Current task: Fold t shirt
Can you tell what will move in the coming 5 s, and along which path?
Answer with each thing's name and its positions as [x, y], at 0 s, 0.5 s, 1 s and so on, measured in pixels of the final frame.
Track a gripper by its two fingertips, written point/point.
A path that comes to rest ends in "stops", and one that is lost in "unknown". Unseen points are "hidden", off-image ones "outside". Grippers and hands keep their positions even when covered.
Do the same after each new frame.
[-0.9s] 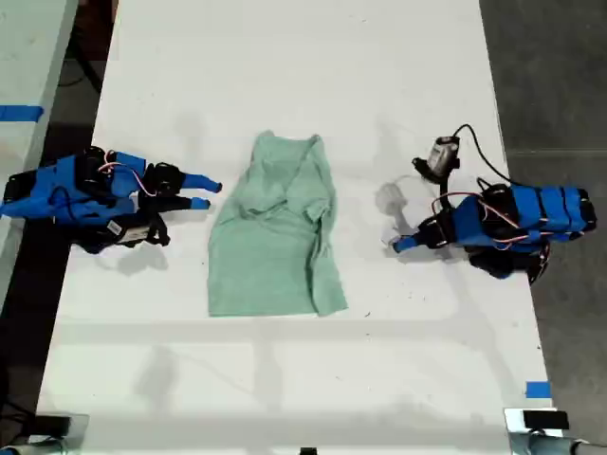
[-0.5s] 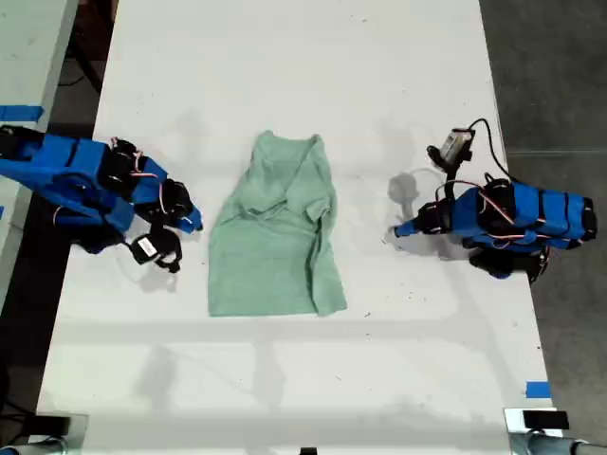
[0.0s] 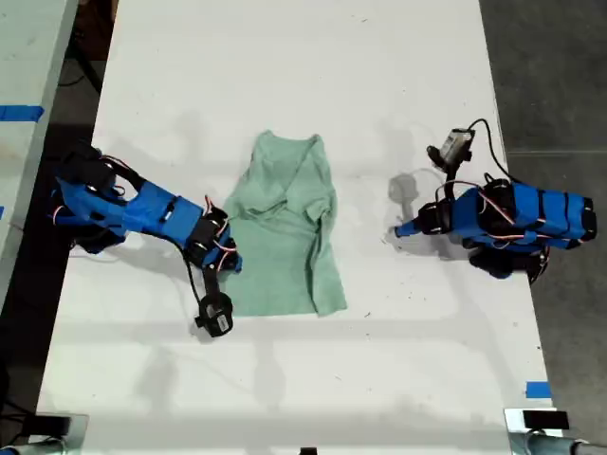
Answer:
mint green t-shirt: [276, 236] [270, 237] [261, 242] [265, 242] [273, 237] stops
robot's left gripper: [216, 270]/[235, 271] [210, 269]/[222, 269] [208, 268]/[209, 268] [221, 265]/[221, 265] [279, 263]/[280, 263] [284, 262]/[297, 265] [228, 196]/[228, 196] [207, 211]/[207, 211] [209, 204]/[209, 204] [208, 190]/[208, 190] [208, 190]/[208, 190]

